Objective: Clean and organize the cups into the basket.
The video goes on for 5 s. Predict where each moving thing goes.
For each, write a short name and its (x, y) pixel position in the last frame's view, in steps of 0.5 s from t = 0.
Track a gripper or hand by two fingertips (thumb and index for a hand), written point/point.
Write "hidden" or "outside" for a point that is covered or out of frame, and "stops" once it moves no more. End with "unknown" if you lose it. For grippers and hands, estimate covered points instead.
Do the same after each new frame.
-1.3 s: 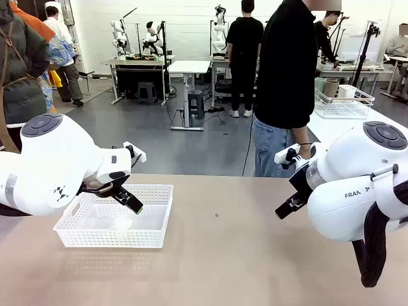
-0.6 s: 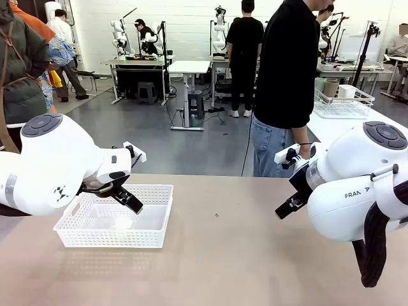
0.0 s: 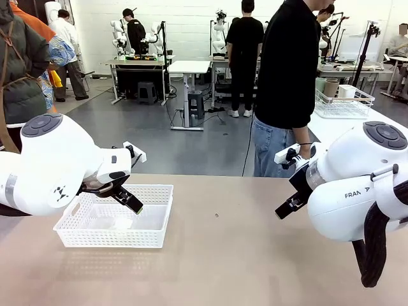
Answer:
brown cup: hidden hidden hidden (329, 92) (334, 80) (336, 78) (338, 78) (339, 80) stops
blue cloth: hidden hidden hidden hidden (365, 117) (357, 103) (347, 84) (348, 87) (352, 96) (348, 98) (344, 99)
hand on the left: (312, 160)/(307, 170) (325, 149)/(323, 157) (338, 138)/(340, 145) (351, 127)/(356, 132) (367, 96)/(372, 98) (358, 81)/(364, 83) (342, 71)/(349, 71) (344, 69)/(350, 71) (349, 69)/(354, 73) stops
hand on the right: outside outside outside (335, 85)/(338, 80) (338, 74)/(341, 67) outside outside outside (335, 73)/(340, 70) (336, 71)/(341, 67) (337, 68)/(341, 65)
robot's left gripper: (139, 211)/(119, 196) (137, 207)/(117, 192) (88, 181)/(66, 164) (75, 182)/(54, 163) (60, 173)/(52, 176) (11, 133)/(18, 165) outside outside stops
robot's right gripper: (302, 201)/(280, 216) (305, 202)/(282, 217) (350, 198)/(322, 220) (346, 197)/(318, 219) (357, 200)/(342, 198) (407, 194)/outside outside outside stops

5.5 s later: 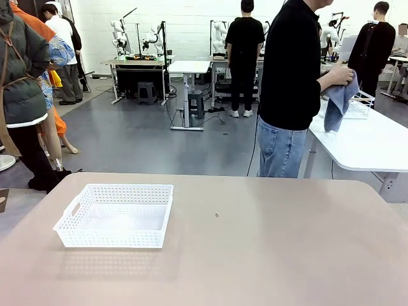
brown cup: (341, 81) (363, 107) (337, 198) (318, 212) stops
blue cloth: (340, 100) (336, 107) (338, 109) (336, 110) (330, 107) (322, 105) (310, 105) (311, 103) (315, 103) (319, 107) (330, 103)
hand on the left: (349, 70)/(353, 75) (375, 96)/(386, 99) (341, 170)/(344, 179) (326, 185)/(323, 202) (334, 125)/(336, 136) (337, 77)/(342, 83) (322, 77)/(326, 82) (323, 76)/(327, 81) (327, 77)/(332, 82) (338, 78)/(342, 82) (347, 78)/(355, 79)
hand on the right: (338, 66)/(342, 62) (343, 82)/(349, 84) (339, 90)/(346, 96) (339, 90)/(345, 97) (338, 82)/(343, 83) (334, 76)/(339, 73) (320, 77)/(324, 75) (321, 75)/(327, 73) (324, 76)/(330, 74) (331, 77)/(336, 75) (339, 78)/(344, 76)
robot's left gripper: outside outside outside outside outside outside (38, 147)/(13, 157) (70, 170)/(42, 171) stops
robot's right gripper: outside outside outside outside outside outside outside outside outside outside (403, 194)/outside

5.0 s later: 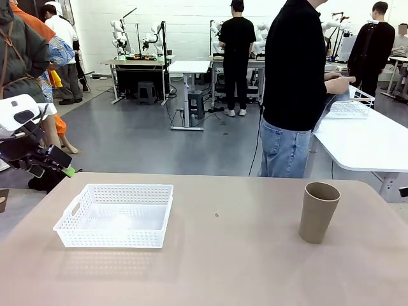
green cup: hidden hidden hidden (327, 88) (331, 82) (335, 76) (335, 76) (335, 77) (334, 77) stops
blue cloth: (330, 103) (331, 103) (330, 102) (328, 101) (334, 93) (339, 84) (340, 85) (340, 88) (338, 89) stops
hand on the left: (347, 78)/(355, 79) (339, 78)/(343, 84) (338, 78)/(342, 83) (337, 77)/(341, 82) (338, 72)/(345, 77) (339, 67)/(349, 71) (338, 68)/(348, 72) (337, 69)/(346, 75) (336, 69)/(345, 75) stops
hand on the right: (339, 78)/(344, 76) (339, 81)/(345, 80) outside outside outside (332, 66)/(344, 55) (331, 66)/(342, 58) (331, 67)/(340, 62) (330, 69)/(339, 63) (329, 70)/(338, 65) (327, 69)/(335, 64)
robot's left gripper: (70, 174)/(42, 173) (70, 174)/(42, 173) (70, 174)/(42, 173) (69, 175)/(42, 174) (68, 210)/(39, 205) (76, 216)/(49, 210) (79, 215)/(52, 210) (79, 214)/(52, 209) (79, 215)/(52, 210) (77, 220)/(50, 216) (77, 230)/(50, 226)
robot's right gripper: (403, 194)/outside (371, 193)/(383, 213) (371, 194)/(384, 214) (371, 194)/(384, 214) (372, 190)/(387, 213) (362, 197)/(378, 219) (340, 203)/(355, 222) (332, 202)/(346, 218) (328, 203)/(343, 220) (312, 209)/(329, 226) (307, 210)/(325, 226)

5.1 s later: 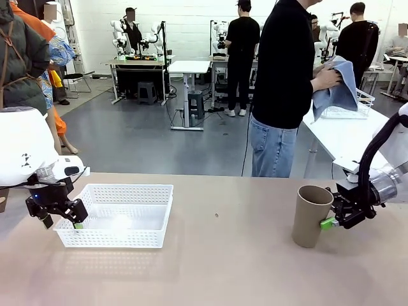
white plastic basket: (117, 216) (117, 216) (117, 216) (120, 220) (135, 220) (151, 219) (168, 217) (188, 218) (204, 219) stops
brown cup: (312, 216) (311, 217) (312, 218) (312, 218) (321, 205) (333, 188) (344, 172) (347, 167) (347, 165) (344, 164) (332, 156)
green cup: (330, 76) (324, 76) (326, 75) (332, 76) (334, 77) (335, 77) (337, 78) stops
robot's left gripper: (77, 231)/(50, 226) (76, 230)/(54, 227) (73, 232)/(61, 230) (69, 231)/(65, 230) (67, 230)/(66, 230) (84, 227)/(83, 227) (114, 227)/(113, 227) (148, 222)/(146, 222) (153, 227)/(152, 227) stops
robot's right gripper: (305, 210)/(322, 226) (299, 217)/(313, 229) (302, 220)/(310, 227) (304, 223)/(306, 225) (303, 219)/(313, 228) (313, 196)/(329, 212) (331, 168)/(346, 186) (334, 164)/(347, 179) (333, 163)/(347, 179) (333, 163)/(347, 179) (326, 158)/(338, 174)

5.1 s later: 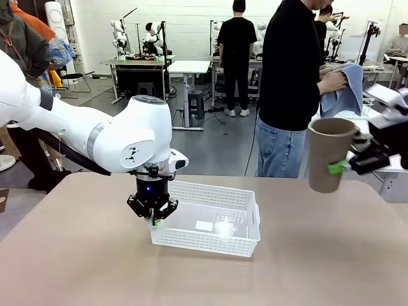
brown cup: (330, 154) (258, 175) (234, 200) (234, 200) (233, 200) (227, 204) (222, 208) (221, 213) (222, 219) (224, 225) (224, 226)
blue cloth: (342, 92) hidden (342, 97) (344, 98) (342, 100) (339, 101) hidden hidden hidden hidden hidden
robot's right gripper: (316, 151)/(325, 167) (260, 173)/(262, 187) (236, 199)/(238, 213) (236, 199)/(239, 213) (236, 199)/(239, 214) (227, 202)/(229, 217) (225, 207)/(226, 222) (224, 213)/(224, 228) (224, 216)/(224, 232) (224, 211)/(224, 227) (249, 195)/(248, 216)

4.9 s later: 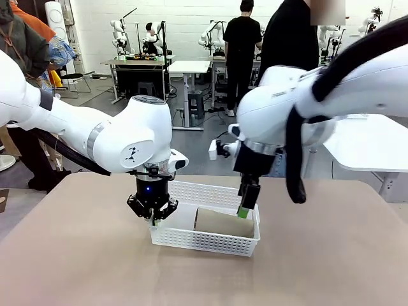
green cup: hidden hidden hidden hidden hidden (350, 114) (335, 180) (310, 219) stops
blue cloth: hidden (339, 96) (339, 91) (339, 96) (339, 101) (339, 105) (339, 107) (335, 108) (327, 105) (319, 102) (310, 102)
hand on the left: outside (340, 76)/(346, 81) (344, 69)/(349, 74) (349, 72)/(356, 76) (354, 74)/(363, 78) (361, 100)/(371, 107) (339, 157)/(342, 170) (317, 169)/(314, 184) (324, 122)/(325, 131) (330, 74)/(337, 78) (322, 78)/(327, 82)
hand on the right: outside (328, 80)/(335, 78) (330, 75)/(336, 71) (334, 75)/(340, 72) (337, 76)/(345, 72) (344, 79)/(351, 80) (348, 84)/(355, 89) (344, 83)/(351, 88) (335, 79)/(341, 80) (326, 75)/(331, 73) (319, 77)/(323, 75)
robot's right gripper: (242, 197)/(241, 217) (270, 199)/(272, 224) (270, 197)/(273, 223) (282, 173)/(288, 197) (345, 162)/(363, 191) (387, 161)/(404, 185) (392, 161)/outside (390, 161)/(407, 184) (391, 161)/outside (377, 175)/(391, 195) (351, 198)/(362, 219)

